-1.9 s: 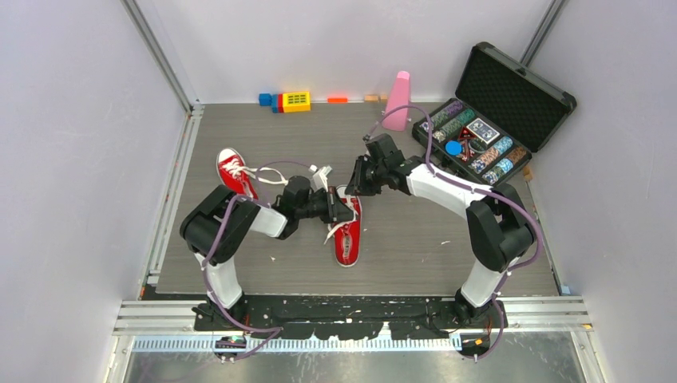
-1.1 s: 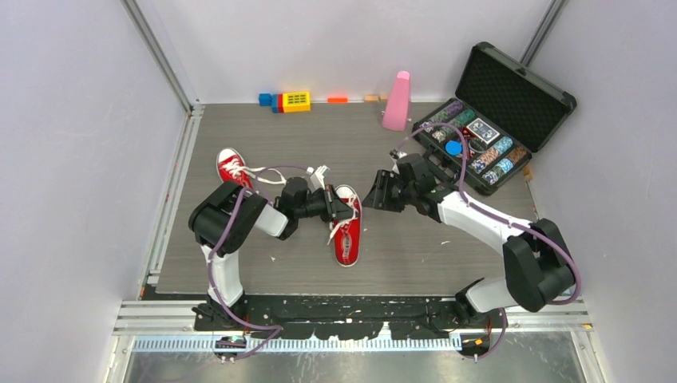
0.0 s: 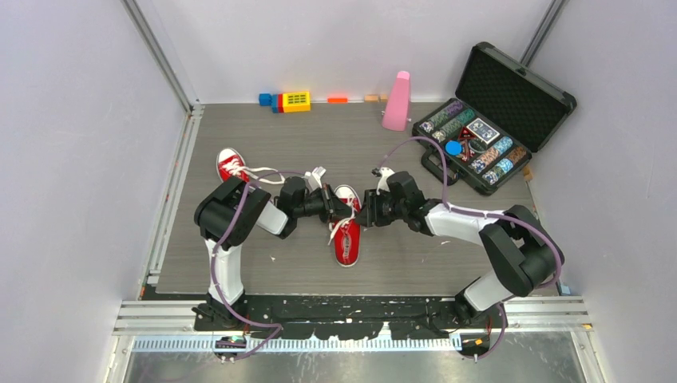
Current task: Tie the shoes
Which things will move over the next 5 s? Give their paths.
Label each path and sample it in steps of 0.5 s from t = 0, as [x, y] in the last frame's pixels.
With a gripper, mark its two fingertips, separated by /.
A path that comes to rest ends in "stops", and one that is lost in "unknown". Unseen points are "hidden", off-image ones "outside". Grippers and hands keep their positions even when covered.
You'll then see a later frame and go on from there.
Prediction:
robot's left gripper: [357, 213]/[357, 213] [357, 212]/[357, 212] [357, 211]/[357, 210] [357, 211]/[358, 211] [358, 210]/[358, 210] [358, 206]/[358, 205] [355, 209]/[356, 208] [350, 218]/[351, 217] [342, 218]/[344, 217] [338, 206]/[350, 209] [340, 201]/[353, 208]

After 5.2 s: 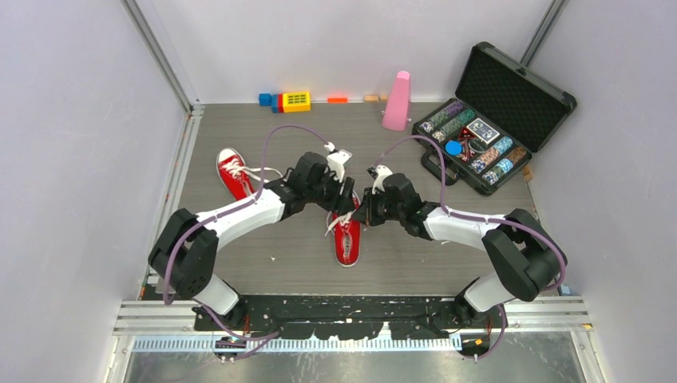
robot's left gripper: [342, 199]/[354, 207] [350, 197]/[357, 201] [352, 200]/[352, 200] [346, 194]/[346, 194] [344, 208]/[344, 208] stops
robot's right gripper: [353, 216]/[353, 216] [353, 217]/[353, 217] [353, 217]/[353, 217] [356, 219]/[356, 219] [359, 222]/[359, 222] [361, 227]/[365, 227] [359, 202]/[368, 201] [358, 211]/[365, 209] [357, 219]/[363, 218] [351, 219]/[357, 218] [353, 222]/[353, 222]

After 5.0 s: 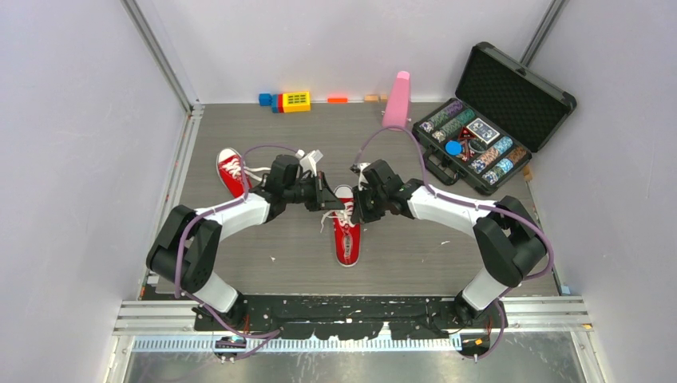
robot's right gripper: [352, 222]/[353, 222] [359, 224]/[359, 224] [365, 219]/[365, 219] [360, 217]/[360, 217] [361, 219]/[365, 219] [358, 210]/[368, 208] [358, 211]/[367, 209] [353, 221]/[360, 219] [352, 221]/[354, 220] stops

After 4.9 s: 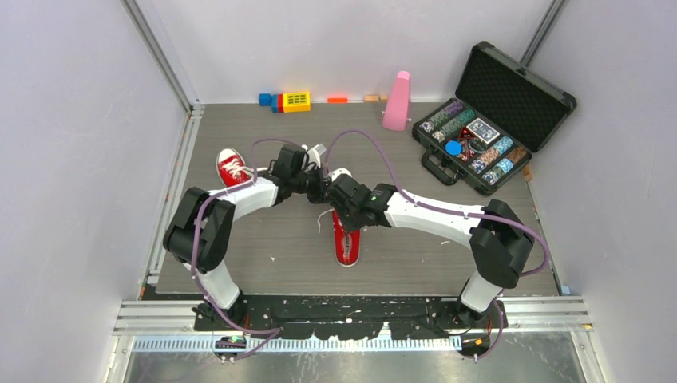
robot's left gripper: [345, 200]/[345, 200] [344, 201]/[344, 201] [344, 201]/[344, 201] [344, 201]/[344, 201] [344, 202]/[345, 202] [344, 202]/[345, 202] [344, 201]/[345, 201] [344, 202]/[344, 202] [343, 203]/[343, 203] [340, 207]/[340, 207] [336, 214]/[337, 214]
robot's right gripper: [346, 225]/[351, 222] [343, 228]/[355, 222] [355, 208]/[366, 205] [363, 210]/[372, 208] [353, 218]/[360, 218] [349, 221]/[354, 221] [344, 220]/[350, 220] [343, 220]/[347, 219] [344, 222]/[347, 221] [351, 215]/[351, 215] [356, 211]/[356, 211]

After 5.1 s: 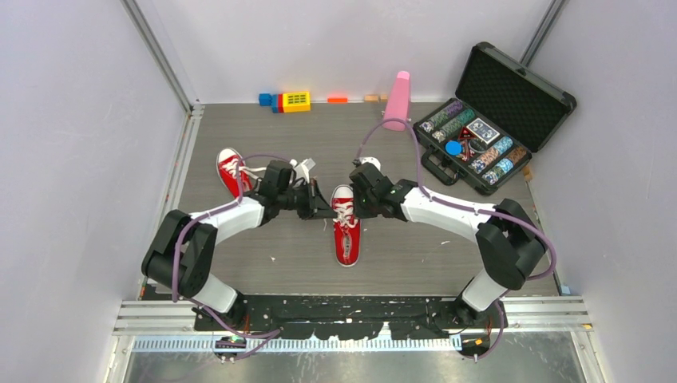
robot's left gripper: [336, 215]/[336, 215] [344, 224]/[344, 224] [340, 229]/[340, 229] [335, 234]/[335, 234] [327, 234]/[327, 234] [323, 235]/[323, 235] [322, 234]/[322, 234] [321, 232]/[322, 232] [321, 232]/[322, 232] [304, 213]/[325, 217] [273, 214]/[301, 213]
robot's right gripper: [356, 211]/[356, 211] [359, 208]/[359, 208] [365, 205]/[365, 205] [372, 209]/[372, 209] [378, 212]/[378, 212] [379, 217]/[379, 217] [382, 218]/[382, 218] [383, 220]/[383, 220] [383, 220]/[383, 220] [367, 197]/[394, 203] [388, 196]/[415, 201]

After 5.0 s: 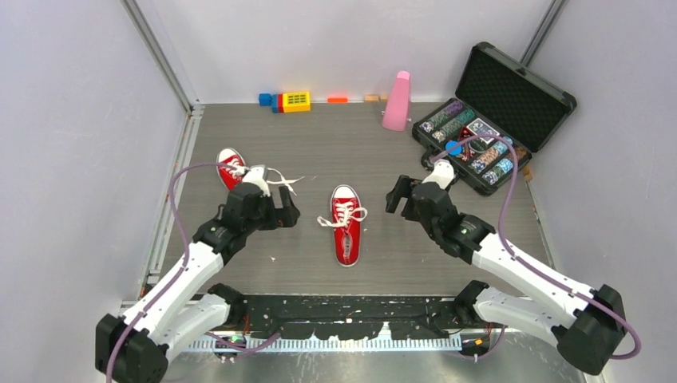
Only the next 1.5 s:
robot's left gripper: [271, 214]/[299, 212] [224, 205]/[253, 195] [231, 204]/[258, 201] [238, 188]/[266, 189]
robot's right gripper: [390, 195]/[417, 200] [450, 180]/[478, 196] [447, 186]/[476, 195] [450, 186]/[478, 196]

